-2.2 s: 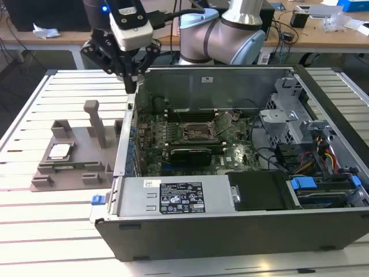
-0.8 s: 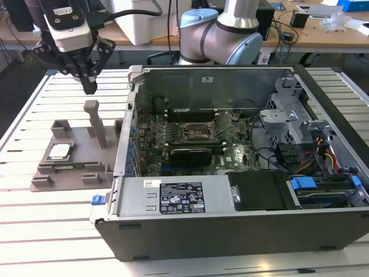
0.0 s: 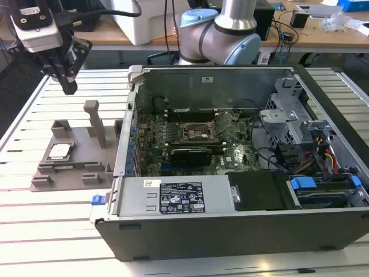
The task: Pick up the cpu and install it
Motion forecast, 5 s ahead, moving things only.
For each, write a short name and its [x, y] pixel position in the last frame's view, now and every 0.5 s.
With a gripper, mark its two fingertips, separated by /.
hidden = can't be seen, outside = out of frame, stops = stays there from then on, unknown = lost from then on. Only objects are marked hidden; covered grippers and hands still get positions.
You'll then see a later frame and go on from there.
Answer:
gripper: [73, 92]/[73, 92] [59, 93]/[59, 93] [48, 93]/[48, 93] [37, 93]/[37, 93] [27, 93]/[27, 93] [18, 93]/[17, 93] [9, 93]/[9, 93] [1, 94]/[0, 94] outside outside outside

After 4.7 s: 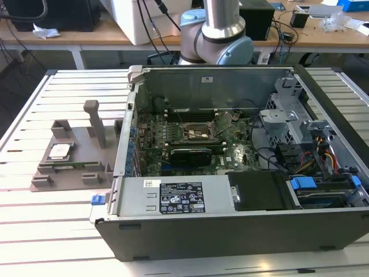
gripper: outside outside outside [4, 94]/[4, 94] [7, 94]/[6, 94] [7, 94]/[7, 94] [7, 94]/[7, 94] [11, 94]/[3, 94] [22, 92]/outside [24, 91]/outside [25, 92]/outside

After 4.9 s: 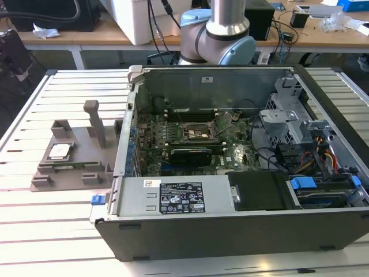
gripper: [24, 91]/outside [28, 96]/outside [32, 100]/outside [36, 106]/outside [38, 110]/[1, 111] [40, 115]/[4, 115] [42, 118]/[6, 118] [43, 120]/[8, 121] [44, 123]/[9, 123] [46, 125]/[11, 125] [47, 127]/[12, 127]

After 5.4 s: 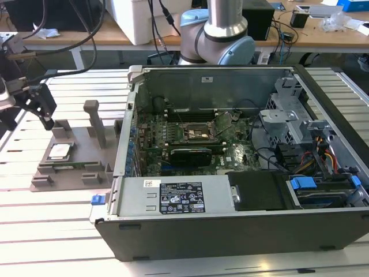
gripper: [48, 129]/[13, 129] [49, 130]/[14, 130] [49, 131]/[15, 132] [50, 133]/[16, 133] [51, 134]/[17, 134] [51, 135]/[18, 135] [52, 136]/[19, 136] [53, 138]/[20, 138] [54, 139]/[21, 140] stops

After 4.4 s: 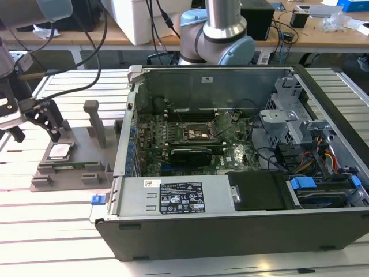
gripper: [54, 140]/[22, 141] [55, 141]/[23, 142] [56, 143]/[23, 143] [57, 145]/[25, 145] [58, 148]/[27, 148] [60, 150]/[29, 150] [64, 149]/[33, 150] [66, 149]/[36, 150] [69, 148]/[39, 150] [71, 149]/[41, 152] [71, 151]/[41, 153]

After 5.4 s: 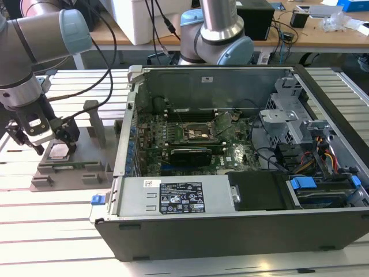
silver CPU chip: [59, 151] [58, 151] [57, 151] [57, 151] [52, 143] [46, 134] [41, 125] [36, 118] [30, 107] [23, 95] [17, 85]
gripper: [71, 151]/[41, 154] [69, 152]/[45, 154] [66, 153]/[48, 155] [66, 153]/[48, 155] [63, 147]/[44, 148] [57, 136]/[37, 138] [53, 128]/[32, 129] [49, 120]/[28, 122] [43, 108]/[20, 109] [37, 97]/[13, 98] [29, 82]/[5, 84]

